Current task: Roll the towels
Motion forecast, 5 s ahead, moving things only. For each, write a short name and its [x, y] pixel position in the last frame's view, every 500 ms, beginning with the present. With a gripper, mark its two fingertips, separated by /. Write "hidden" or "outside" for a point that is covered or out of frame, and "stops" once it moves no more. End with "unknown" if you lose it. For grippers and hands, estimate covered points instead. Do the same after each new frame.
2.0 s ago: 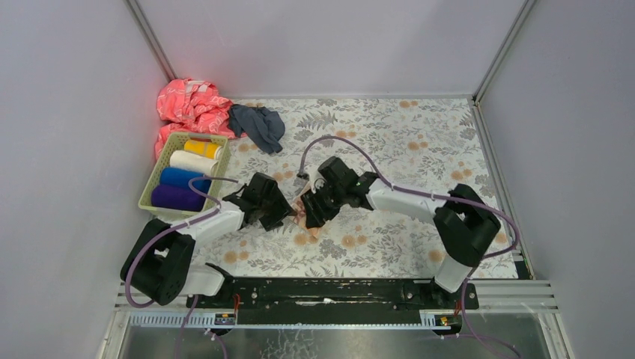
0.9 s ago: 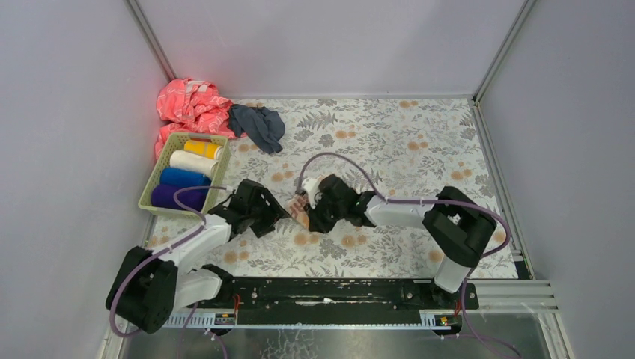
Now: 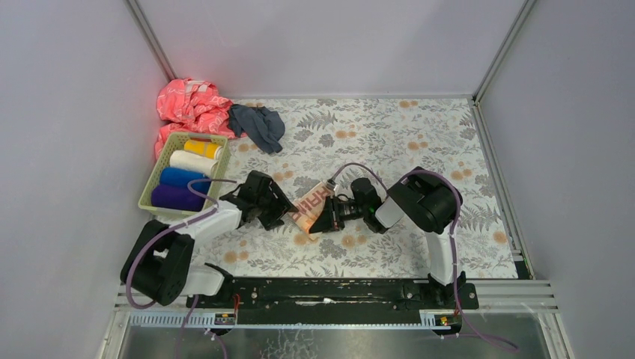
orange and white patterned towel: [315, 206] [316, 203] [320, 202] [319, 202] [315, 206] [312, 209] [311, 211] [311, 210] [314, 207] [310, 212] [298, 221]
robot's right gripper: [310, 231]/[310, 231] [314, 224]/[322, 223] [306, 232]/[316, 219] [313, 231]/[321, 218] [310, 230]/[313, 226] [310, 231]/[312, 230] [313, 229]/[315, 230] [315, 217]/[325, 209] [310, 236]/[319, 220] [314, 227]/[318, 219] [305, 233]/[308, 229]

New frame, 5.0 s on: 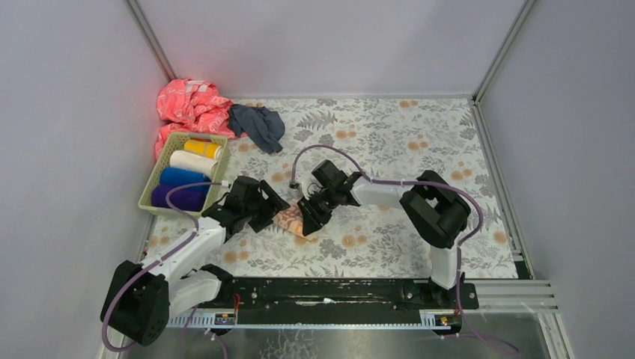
orange and white patterned towel: [297, 221] [301, 224] [302, 223] hidden [297, 221] [292, 219] [293, 224] [289, 222] [272, 200] [232, 170] [200, 150]
robot's left gripper: [273, 220]/[289, 205] [279, 229]/[291, 218] [284, 225]/[295, 216] [284, 223]/[297, 214] [280, 219]/[296, 207] [265, 228]/[281, 210] [281, 231]/[295, 214] [291, 227]/[300, 215] [279, 209]/[283, 202] [212, 156]/[215, 147] [197, 147]/[198, 139]
robot's right gripper: [305, 234]/[307, 231] [306, 233]/[309, 232] [312, 225]/[323, 215] [309, 240]/[317, 223] [312, 232]/[316, 222] [305, 236]/[309, 228] [301, 238]/[305, 231] [298, 237]/[302, 233] [301, 229]/[311, 222] [323, 213]/[336, 201] [327, 215]/[341, 202]

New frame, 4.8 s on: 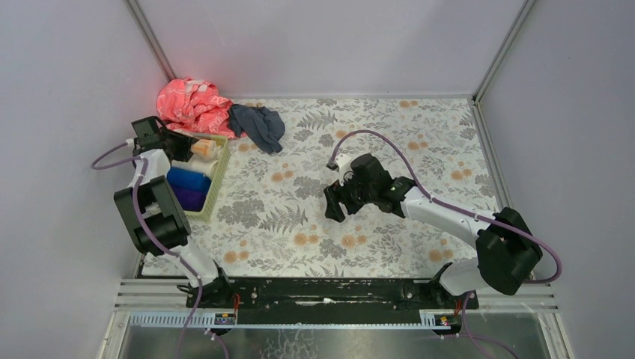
dark blue-grey towel: [258, 127] [258, 127] [258, 127] [258, 127] [258, 127] [258, 127] [259, 127] [272, 136] [294, 154] [316, 171] [323, 177]
robot's left gripper: [194, 147]/[196, 139] [194, 153]/[196, 145] [190, 161]/[193, 150] [185, 166]/[192, 147] [176, 164]/[184, 141] [236, 150]/[254, 133] [257, 148]/[271, 138] [290, 150]/[292, 149] [346, 199]/[356, 199] [300, 208]/[316, 204] [302, 197]/[319, 196]
robot's right gripper: [326, 215]/[341, 202] [328, 215]/[342, 202] [329, 215]/[344, 202] [330, 215]/[344, 202] [331, 212]/[346, 199] [341, 202]/[363, 188] [349, 205]/[373, 192] [350, 203]/[374, 191] [364, 195]/[391, 186] [359, 207]/[384, 197] [347, 203]/[370, 193]

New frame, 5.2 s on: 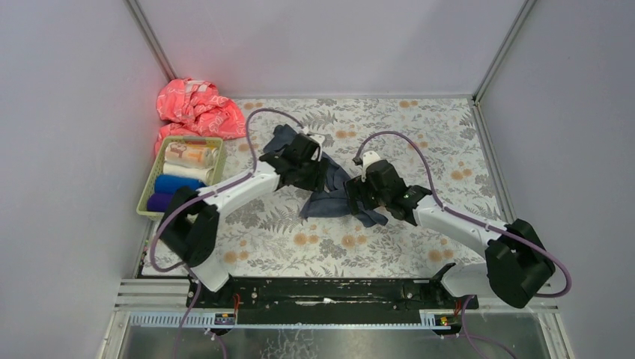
dark blue-grey towel: [323, 178] [323, 178] [324, 179] [324, 179] [310, 174] [304, 170] [289, 117] [304, 137] [343, 181] stops
robot's left gripper: [305, 183]/[322, 188] [306, 182]/[317, 199] [318, 183]/[321, 192] [319, 174]/[320, 174] [282, 168]/[283, 168] [275, 143]/[276, 143] [258, 47]/[260, 47] [345, 85]/[347, 85] [379, 135]/[400, 148] [261, 159]/[278, 149] [263, 174]/[276, 164]
robot's right gripper: [349, 203]/[371, 192] [351, 206]/[373, 195] [351, 207]/[373, 196] [351, 207]/[373, 195] [346, 201]/[366, 189] [333, 201]/[349, 188] [346, 182]/[368, 169] [372, 178]/[399, 172] [406, 176]/[436, 180] [385, 185]/[413, 184] [398, 188]/[425, 192]

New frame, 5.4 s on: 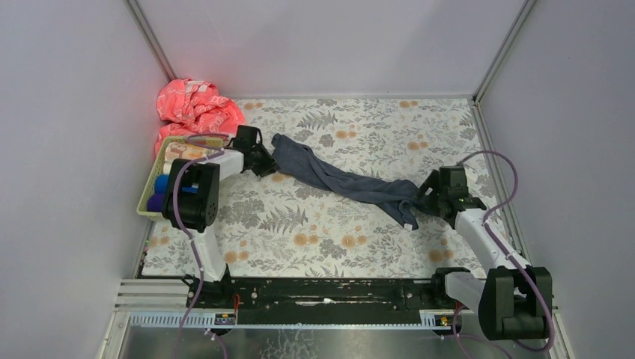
dark blue-grey towel: [342, 181] [342, 180] [341, 179] [337, 131] [335, 119] [334, 174] [335, 176] [333, 184] [335, 191] stops
robot's left gripper: [274, 169]/[278, 166] [261, 152]/[262, 151] [252, 154]/[253, 154] [241, 93]/[241, 93] [234, 116]/[235, 115] [236, 194]/[243, 188] [259, 190]/[269, 183] [257, 204]/[267, 196] [242, 199]/[256, 190] [246, 183]/[262, 176] [245, 177]/[261, 171]
robot's right gripper: [418, 196]/[439, 210] [419, 196]/[435, 212] [420, 191]/[427, 199] [434, 123]/[434, 123] [440, 124]/[442, 125] [424, 186]/[438, 196] [415, 178]/[430, 189] [412, 187]/[430, 202] [416, 186]/[435, 199] [405, 147]/[420, 158] [405, 140]/[419, 151]

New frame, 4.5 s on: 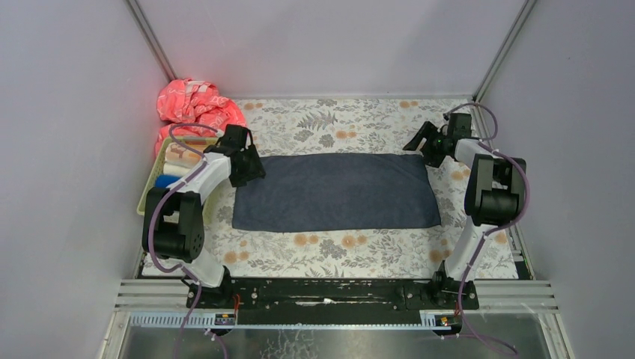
dark blue-grey towel: [335, 192] [335, 191] [335, 190] [335, 189] [335, 189] [348, 203] stops
robot's left gripper: [245, 182]/[261, 176] [245, 175]/[262, 169] [246, 156]/[260, 150] [245, 190]/[262, 183] [249, 205]/[264, 197] [258, 227]/[274, 218] [242, 179]/[258, 173] [246, 178]/[259, 176] [246, 173]/[251, 172] [232, 170]/[245, 168] [233, 171]/[246, 168]
robot's right gripper: [404, 148]/[419, 159] [405, 139]/[420, 150] [407, 145]/[423, 156] [411, 178]/[429, 190] [415, 197]/[430, 214] [436, 213]/[452, 234] [432, 180]/[450, 199] [422, 177]/[441, 193] [422, 177]/[441, 193] [422, 169]/[440, 184] [415, 164]/[434, 177]

